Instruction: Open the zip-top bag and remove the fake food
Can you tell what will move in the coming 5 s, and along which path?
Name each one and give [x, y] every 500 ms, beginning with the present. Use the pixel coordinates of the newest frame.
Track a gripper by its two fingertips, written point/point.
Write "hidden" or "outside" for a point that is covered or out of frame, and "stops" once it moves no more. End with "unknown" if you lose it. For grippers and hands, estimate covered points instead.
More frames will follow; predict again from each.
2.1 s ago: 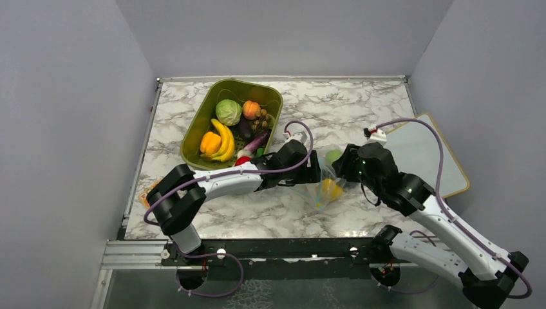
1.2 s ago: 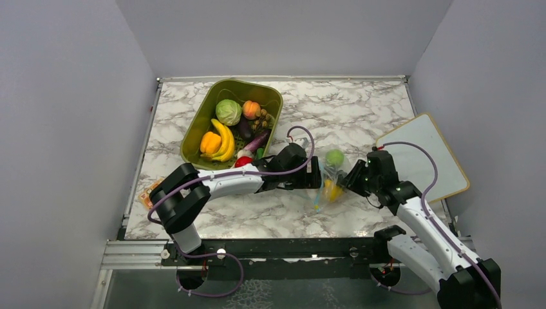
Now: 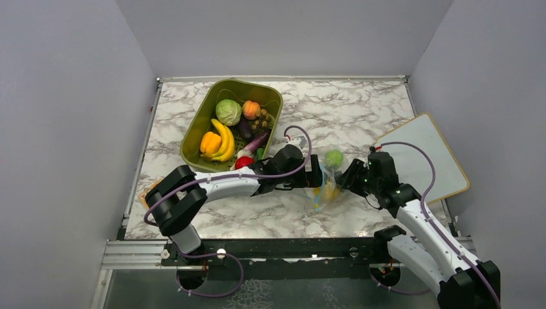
yellow toy pear: [327, 190] [327, 190] [324, 190] [323, 189] [322, 188] [322, 186] [322, 185] [319, 185] [315, 185] [311, 184] [310, 184]
robot's right gripper: [336, 181]/[345, 185] [336, 186]/[342, 189] [334, 188]/[339, 191] [330, 191]/[333, 193] [330, 191]/[333, 193] [332, 177]/[339, 180] [334, 176]/[342, 179] [343, 174]/[351, 178] [344, 175]/[352, 179] [342, 176]/[350, 180] [322, 169]/[330, 171]

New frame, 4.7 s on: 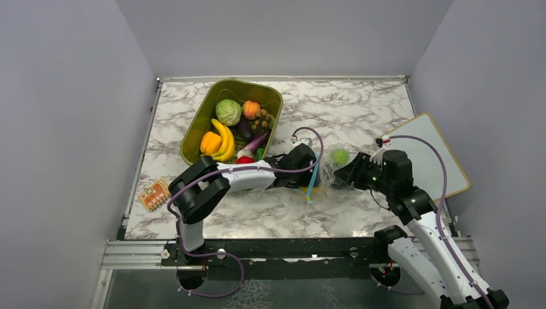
clear zip-top bag with blue seal: [331, 172] [331, 172] [331, 172] [331, 172] [330, 173] [326, 176] [323, 178] [322, 179] stops
yellow toy pear: [311, 184] [310, 184] [310, 184] [310, 184] [308, 184] [305, 184] [302, 184] [300, 183] [299, 180] [298, 175] [268, 135]
robot's left gripper: [303, 182]/[319, 183] [302, 182]/[319, 182] [302, 182]/[319, 183] [302, 182]/[319, 182] [301, 181]/[318, 183] [300, 182]/[316, 183] [291, 182]/[308, 184] [291, 183]/[307, 184] [289, 176]/[306, 178] [286, 169]/[304, 171] [260, 138]/[279, 136]
robot's right gripper: [335, 172]/[342, 175] [320, 165]/[328, 167] [313, 163]/[322, 164] [320, 160]/[322, 161] [321, 167]/[325, 167] [325, 174]/[328, 175] [323, 179]/[329, 180] [321, 176]/[323, 176] [324, 181]/[325, 181] stops

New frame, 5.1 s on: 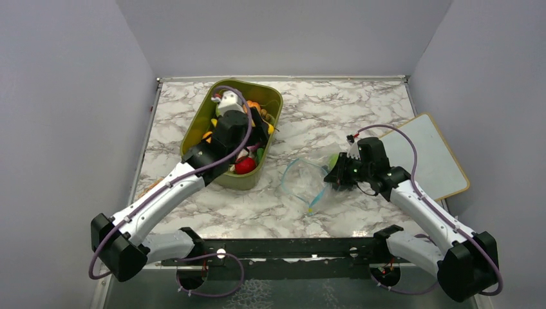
yellow toy pear: [262, 126] [248, 123] [263, 123] stops
robot's left gripper: [248, 129]/[266, 125] [235, 124]/[250, 115] [252, 124]/[265, 115] [246, 123]/[265, 112] [280, 137]/[300, 138] [296, 174]/[309, 175] [297, 180]/[310, 180] [302, 182]/[316, 180] stops
robot's right gripper: [325, 179]/[327, 179] [325, 179]/[327, 179] [326, 180]/[327, 181] [326, 181]/[327, 181] [325, 179]/[327, 179] [325, 176]/[327, 176] [325, 175]/[327, 175] [323, 173]/[326, 174] [341, 151]/[349, 153] [343, 178]/[349, 181] [342, 167]/[349, 170]

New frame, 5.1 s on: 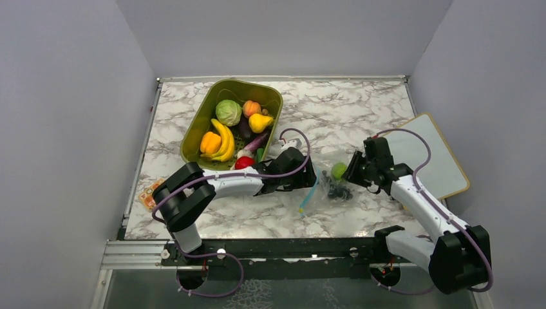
clear zip-top bag with blue seal: [323, 184] [322, 184] [322, 184] [322, 181] [322, 182] [323, 182] [322, 182] [319, 183] [320, 182] [312, 182] [311, 181]
round green toy fruit: [340, 171] [339, 174] [339, 177] [339, 177] [339, 177] [340, 177] [339, 176] [335, 175] [335, 176] [327, 175] [326, 176]
dark toy grape bunch: [337, 189] [334, 192] [331, 195] [332, 196] [331, 196] [331, 197] [329, 197] [326, 197] [326, 198] [317, 196] [315, 196]
robot's left gripper: [302, 183]/[318, 181] [308, 189]/[324, 185] [318, 188]/[323, 187] [327, 186]/[329, 186] [316, 192]/[330, 190] [314, 191]/[330, 189] [319, 190]/[324, 189] [307, 188]/[319, 188] [317, 191]/[320, 190] [303, 186]/[306, 186] [300, 187]/[312, 186]
robot's right gripper: [342, 176]/[348, 179] [337, 191]/[342, 193] [335, 192]/[339, 194] [334, 192]/[339, 194] [334, 191]/[339, 194] [334, 191]/[339, 194] [335, 190]/[339, 193] [335, 190]/[341, 194] [334, 193]/[340, 196] [335, 193]/[340, 196] [326, 200]/[332, 205]

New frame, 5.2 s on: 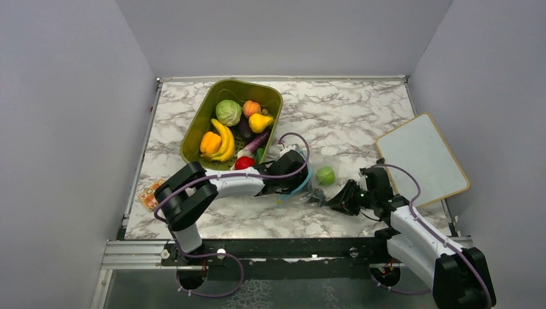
dark toy grape bunch: [315, 196] [316, 196] [313, 195] [310, 195] [310, 195] [307, 194] [299, 193] [298, 192] [296, 192] [292, 193] [292, 192]
robot's left gripper: [300, 190]/[312, 189] [297, 191]/[314, 187] [304, 188]/[310, 186] [290, 184]/[301, 182] [294, 189]/[308, 187] [296, 186]/[300, 186] [286, 186]/[304, 188] [287, 189]/[310, 192] [284, 189]/[305, 195] [286, 191]/[296, 196] [280, 189]/[298, 196]
robot's right gripper: [327, 203]/[330, 206] [332, 201]/[333, 202] [334, 203]/[334, 203] [337, 201]/[338, 202] [337, 200]/[338, 201] [344, 195]/[344, 196] [346, 195]/[347, 196] [346, 195]/[347, 196] [346, 195]/[347, 196] [346, 194]/[347, 195] [332, 195]/[338, 198]

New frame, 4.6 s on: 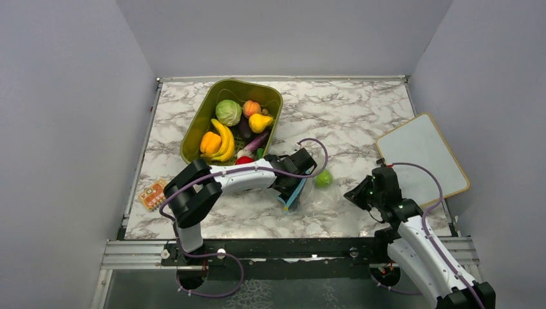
robot's right gripper: [345, 194]/[347, 195] [331, 195]/[337, 198] [330, 195]/[337, 197] [330, 194]/[336, 197] [320, 183]/[327, 185] [315, 179]/[320, 182] [307, 176]/[312, 178] [304, 173]/[310, 175] [307, 174]/[309, 174] [313, 178]/[315, 179] [319, 193]/[321, 193]

